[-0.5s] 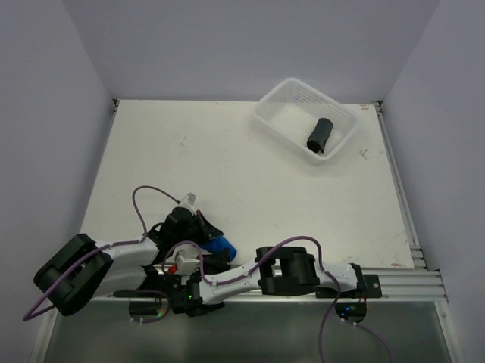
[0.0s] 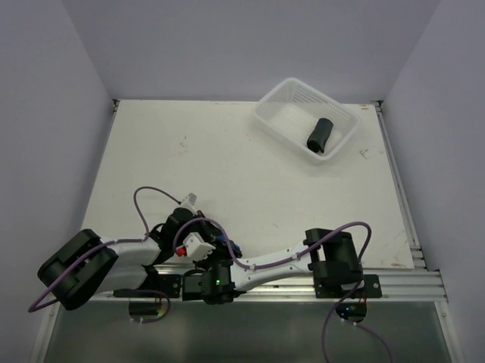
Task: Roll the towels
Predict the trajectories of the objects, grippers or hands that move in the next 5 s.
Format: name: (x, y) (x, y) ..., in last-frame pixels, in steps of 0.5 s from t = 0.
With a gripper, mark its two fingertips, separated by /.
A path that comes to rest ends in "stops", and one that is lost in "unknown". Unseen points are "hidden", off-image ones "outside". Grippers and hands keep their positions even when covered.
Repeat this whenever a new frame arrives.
blue rolled towel: (224, 246) (222, 247) (221, 248) (221, 247) (221, 240) (222, 233) (236, 186) (255, 136) (272, 133) (290, 130) (305, 127)
robot's left gripper: (223, 233)/(223, 233) (224, 233)/(224, 233) (223, 233)/(223, 233) (223, 233)/(223, 233) (216, 221)/(216, 221) (201, 178)/(201, 178) (190, 159)/(190, 159) (187, 164)/(187, 164) (186, 166)/(187, 166) (189, 168)/(189, 168) (190, 168)/(190, 168)
robot's right gripper: (221, 250)/(230, 240) (227, 245)/(238, 237) (221, 247)/(231, 239) (220, 251)/(227, 244) (216, 252)/(219, 249) (223, 246)/(227, 243) (243, 205)/(247, 203) (260, 122)/(264, 122) (288, 108)/(291, 109) (299, 123)/(302, 124) (303, 132)/(307, 134)

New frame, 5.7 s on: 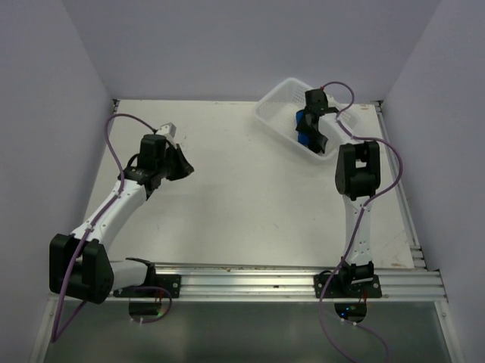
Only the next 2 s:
robot's left gripper: (192, 169)/(193, 169) (190, 171)/(195, 170) (174, 166)/(191, 162) (162, 161)/(185, 156) (155, 160)/(180, 154)
robot's right gripper: (302, 132)/(312, 136) (304, 123)/(317, 126) (299, 111)/(325, 115) (310, 164)/(337, 166) (315, 167)/(342, 172)

